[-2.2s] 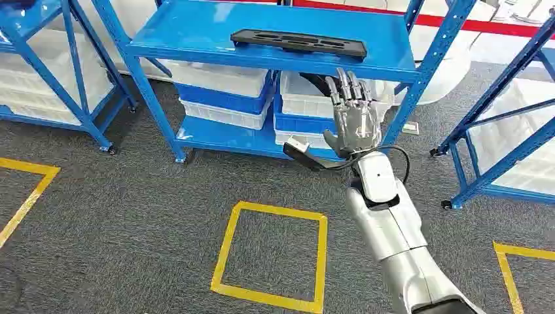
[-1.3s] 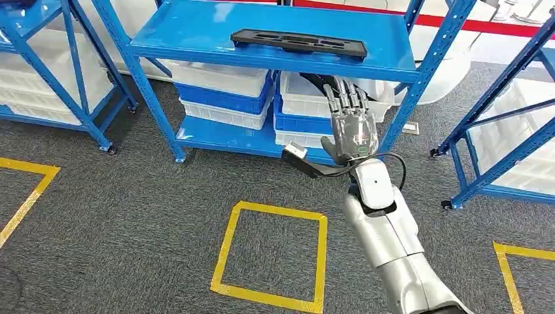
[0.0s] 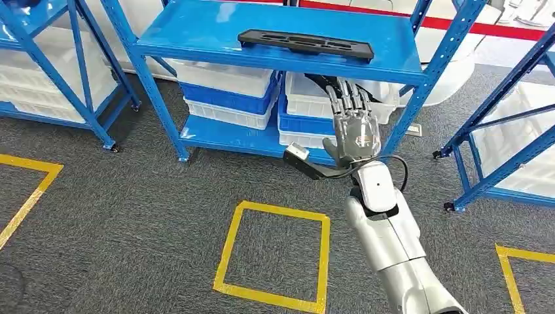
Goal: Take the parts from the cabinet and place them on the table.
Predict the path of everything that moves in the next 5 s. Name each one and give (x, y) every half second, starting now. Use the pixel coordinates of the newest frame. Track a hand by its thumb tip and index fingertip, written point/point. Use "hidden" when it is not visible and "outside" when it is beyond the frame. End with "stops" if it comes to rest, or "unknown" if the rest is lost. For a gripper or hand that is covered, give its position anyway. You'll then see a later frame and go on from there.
black license plate holder: (306, 43) (304, 43) (295, 43) (274, 43) (286, 44) (277, 45) (291, 46) (288, 45) (290, 46) (284, 46) (291, 45)
right robot hand: (325, 140)/(329, 87) (327, 141)/(331, 88) (329, 142)/(332, 89) (330, 144)/(333, 91) (328, 146)/(330, 93) (326, 145)/(330, 92) (324, 145)/(327, 91) (329, 148)/(332, 95) stops

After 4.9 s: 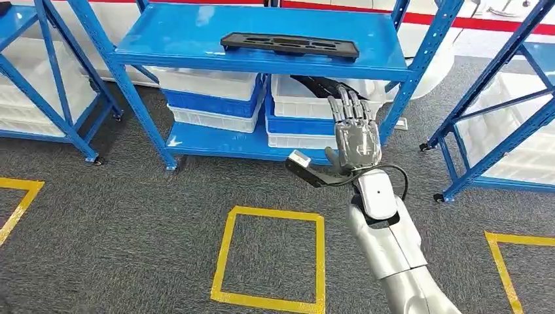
black license plate holder: (290, 45) (297, 45) (304, 46) (304, 45) (303, 45) (304, 45) (304, 45) (304, 45) (305, 45) (301, 45) (297, 44)
right robot hand: (328, 149)/(330, 97) (334, 151)/(337, 99) (339, 152)/(343, 100) (343, 152)/(348, 100) (346, 151)/(352, 99) (343, 149)/(349, 97) (339, 147)/(344, 95) (336, 146)/(340, 95) (334, 150)/(337, 98) (330, 154)/(331, 101) (326, 154)/(328, 102)

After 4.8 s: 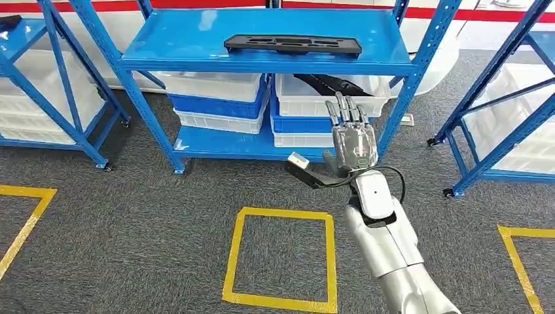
black license plate holder: (293, 44) (304, 44) (308, 45) (323, 45) (322, 44) (336, 46) (335, 44) (336, 44) (328, 43) (317, 42) (330, 43)
right robot hand: (326, 154)/(328, 101) (327, 154)/(328, 102) (326, 153)/(328, 102) (331, 155)/(332, 104) (333, 155)/(334, 103) (334, 154)/(336, 102) (331, 151)/(336, 99) (332, 147)/(338, 97) (336, 145)/(342, 94) (341, 142)/(346, 91) (338, 137)/(343, 85)
left robot hand: outside outside outside outside outside outside (203, 274)/(219, 286) (205, 269)/(225, 279) (208, 264)/(229, 273) (212, 260)/(232, 269) (213, 258)/(233, 267)

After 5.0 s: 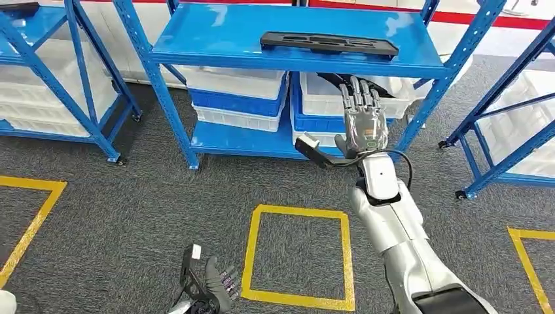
black license plate holder: (330, 43) (323, 42) (328, 43) (336, 48) (326, 58) (323, 84) (320, 95) (335, 106) (343, 118) (343, 126) (352, 132)
right robot hand: (338, 137)/(343, 85) (341, 139)/(346, 88) (336, 134)/(341, 83) (329, 124)/(333, 71) (324, 122)/(326, 69) (322, 122)/(326, 70) (323, 127)/(327, 75) (327, 134)/(331, 83) (327, 137)/(331, 86) (326, 138)/(329, 87) (327, 142)/(331, 92)
left robot hand: (213, 258)/(233, 267) (204, 255)/(218, 264) (211, 255)/(229, 264) (212, 259)/(231, 268) (212, 261)/(232, 271) stops

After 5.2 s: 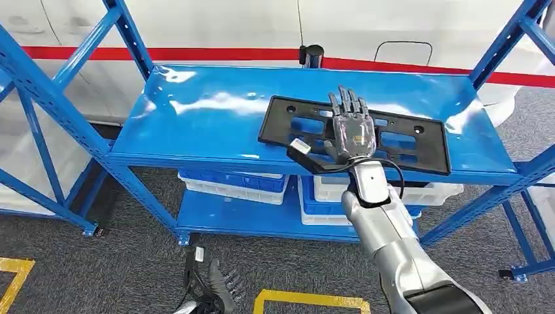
right robot hand: (327, 143)/(331, 94) (332, 128)/(347, 75) (329, 133)/(349, 79) (323, 147)/(338, 95) (315, 158)/(325, 107) (315, 152)/(321, 101) (319, 137)/(325, 86) (323, 138)/(329, 88) (319, 122)/(335, 68) (314, 131)/(333, 76) (312, 153)/(325, 101)
left robot hand: (215, 260)/(235, 271) (215, 260)/(234, 272) (214, 259)/(234, 271) (215, 258)/(235, 270) (216, 258)/(237, 270) (218, 258)/(238, 270) (223, 256)/(243, 268) stops

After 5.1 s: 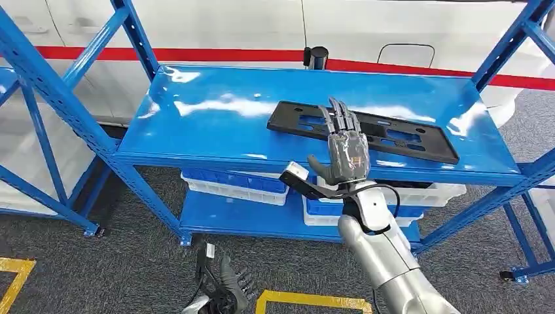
black license plate holder: (362, 133) (362, 133) (362, 133) (362, 133) (362, 133) (362, 131) (357, 123) (352, 115) (338, 100) (330, 93) (330, 93)
right robot hand: (311, 158)/(323, 107) (318, 155)/(326, 105) (322, 152)/(328, 102) (333, 153)/(340, 105) (351, 154)/(359, 113) (365, 154)/(374, 122) (361, 152)/(368, 118) (356, 150)/(362, 115) (347, 144)/(350, 108) (349, 147)/(353, 111) (356, 154)/(364, 119)
left robot hand: (225, 257)/(246, 269) (228, 257)/(249, 270) (230, 258)/(250, 272) (235, 256)/(255, 270) (242, 254)/(262, 267) (248, 255)/(267, 269) (245, 271)/(264, 286) (242, 288)/(260, 303) (239, 304)/(254, 313) outside outside

